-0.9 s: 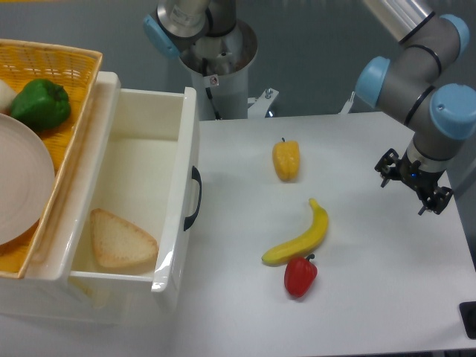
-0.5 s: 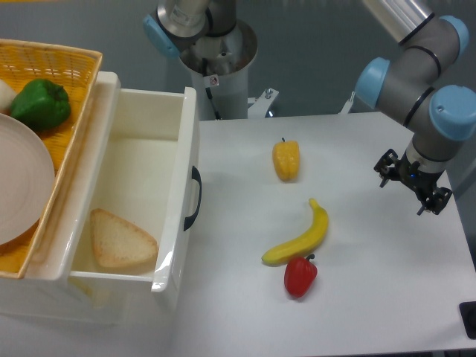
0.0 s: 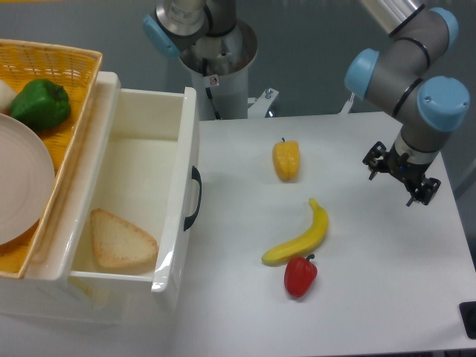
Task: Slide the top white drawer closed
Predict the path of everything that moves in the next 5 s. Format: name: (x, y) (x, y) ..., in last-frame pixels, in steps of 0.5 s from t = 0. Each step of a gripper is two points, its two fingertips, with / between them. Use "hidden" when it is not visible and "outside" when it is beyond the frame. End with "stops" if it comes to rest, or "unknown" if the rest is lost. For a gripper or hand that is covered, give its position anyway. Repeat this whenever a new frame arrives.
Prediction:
slice of bread: (120, 241) (120, 241) (120, 241) (120, 241) (120, 241) (120, 241) (120, 241) (120, 241) (120, 241) (116, 241) (108, 240)
gripper: (407, 200)/(371, 176) (405, 197)/(368, 175) (381, 199)/(346, 185) (331, 211)/(322, 208) (298, 216)/(298, 216) (256, 226)/(256, 226) (237, 215)/(237, 215) (223, 208)/(223, 208) (210, 206)/(210, 206) (200, 204)/(200, 204) (194, 203)/(194, 203)

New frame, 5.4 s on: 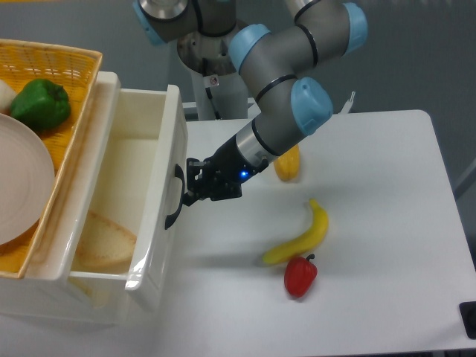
white drawer with black handle: (120, 191) (107, 191) (95, 189) (84, 188) (77, 187) (73, 186) (69, 185) stops
slice of bread: (102, 240) (87, 240) hidden hidden hidden hidden hidden hidden hidden hidden hidden
green bell pepper: (41, 105) (41, 105) (41, 105) (41, 105) (39, 105) (35, 104) (32, 104) stops
gripper: (186, 201)/(186, 201) (173, 200)/(173, 200) (158, 197)/(158, 197) (146, 196)/(146, 196) (136, 193)/(136, 193) (130, 193)/(130, 193) (134, 194)/(134, 194) (122, 192)/(122, 192) (208, 204)/(195, 200) (358, 196)/(321, 193) (412, 177)/(365, 174)

